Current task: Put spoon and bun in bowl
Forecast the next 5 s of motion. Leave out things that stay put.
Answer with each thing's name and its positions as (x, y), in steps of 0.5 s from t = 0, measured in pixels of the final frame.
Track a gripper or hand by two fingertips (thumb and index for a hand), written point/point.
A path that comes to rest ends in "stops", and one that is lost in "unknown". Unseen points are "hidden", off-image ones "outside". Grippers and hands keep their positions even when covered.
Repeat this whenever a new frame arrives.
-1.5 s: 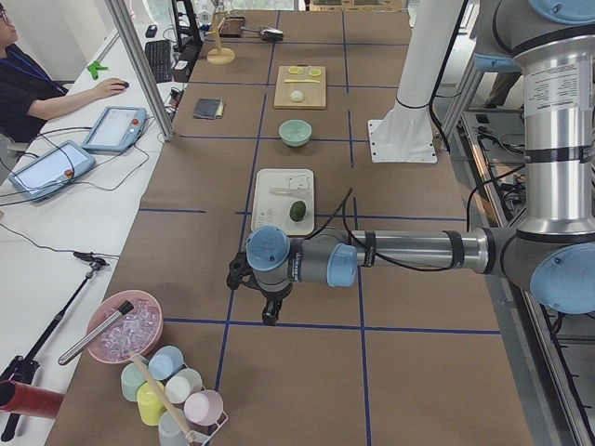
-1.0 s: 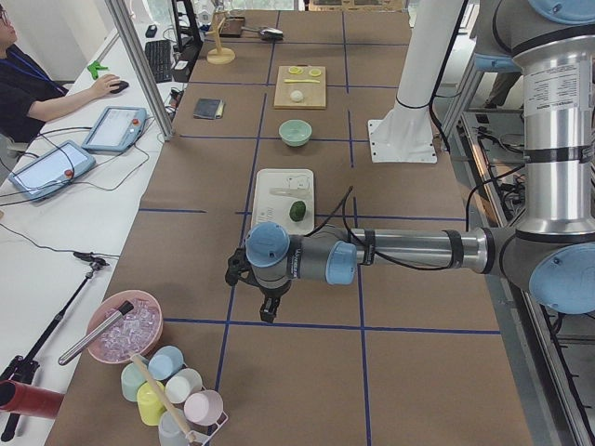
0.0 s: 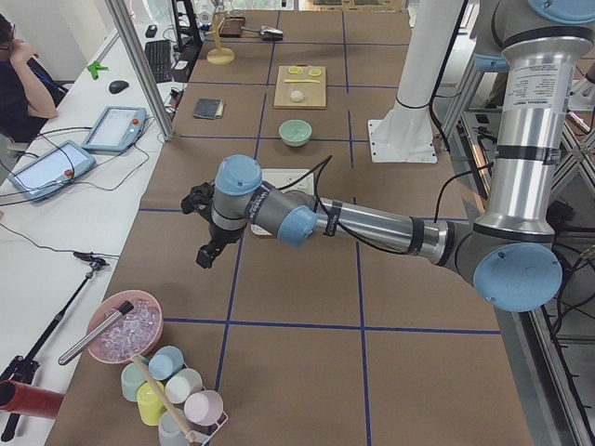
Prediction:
white spoon: hidden hidden hidden (290, 191) (290, 191) (290, 191) (290, 191) (290, 191) (290, 191) (286, 176) (281, 159)
left gripper: (203, 267)/(207, 261) (218, 235)/(222, 230) (234, 204)/(237, 200) (254, 187)/(256, 183) (269, 192)/(271, 187) (274, 195)/(277, 191) (278, 195)/(280, 191) (281, 194)/(283, 191) (282, 193)/(284, 190) (279, 178)/(280, 176) (275, 161)/(277, 159)
person's hand: (13, 48)/(13, 41) (22, 50)/(28, 45) (32, 51)/(42, 49) (40, 55)/(53, 55) (31, 59)/(40, 56) (6, 62)/(8, 51) (2, 58)/(8, 46) (4, 52)/(18, 40) (7, 43)/(22, 34) (7, 41)/(17, 31) (6, 40)/(12, 27)

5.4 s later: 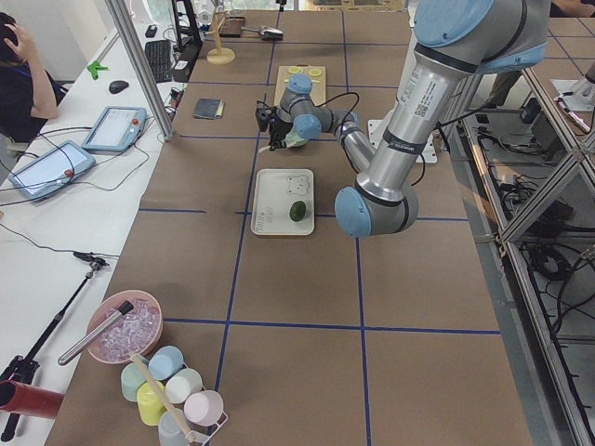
white spoon: (278, 146) (284, 135) (289, 135) stops
left gripper: (272, 149)/(274, 146) (280, 137)/(281, 135) (285, 136)/(287, 133) (289, 138)/(291, 135) (275, 148)/(278, 144) (245, 164)/(248, 160) (241, 208)/(244, 203) (245, 259)/(248, 253) (249, 310)/(251, 304) (249, 317)/(252, 311) (249, 318)/(252, 312)
right gripper: (282, 12)/(282, 9) (282, 13)/(282, 10) (282, 13)/(282, 10) (281, 12)/(281, 10) (279, 13)/(279, 10) (277, 14)/(277, 12) (282, 32)/(282, 29) (290, 54)/(290, 51) (298, 76)/(298, 72) (299, 85)/(299, 81) (299, 92)/(299, 87)
person's hand: (6, 40)/(7, 25) (9, 39)/(10, 24) (16, 37)/(15, 21) (22, 36)/(26, 23) (23, 44)/(33, 34) (22, 60)/(33, 50) (23, 65)/(34, 55) (25, 66)/(35, 56) stops

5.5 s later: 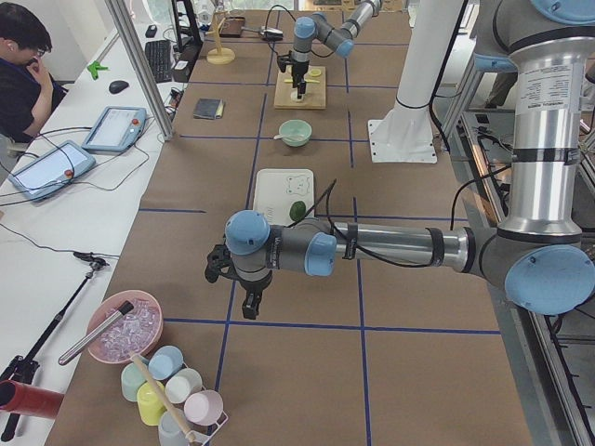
white bun: (297, 96) (296, 96) (295, 99) (295, 112) (294, 126) (294, 128) stops
right gripper: (299, 98)/(299, 94) (297, 97)/(297, 93) (295, 100)/(295, 96) (294, 113)/(295, 109) (294, 126)/(294, 122) (282, 108)/(282, 104) (270, 88)/(270, 84) (259, 60)/(259, 56) (253, 22)/(253, 19) outside outside
person's hand: (28, 68)/(36, 58) (31, 69)/(36, 59) (33, 69)/(37, 60) (36, 69)/(40, 58) (39, 68)/(43, 57) (26, 60)/(29, 49) (13, 51)/(15, 41) (6, 46)/(8, 37) (10, 49)/(13, 39) (4, 46)/(6, 33) (2, 45)/(3, 30)

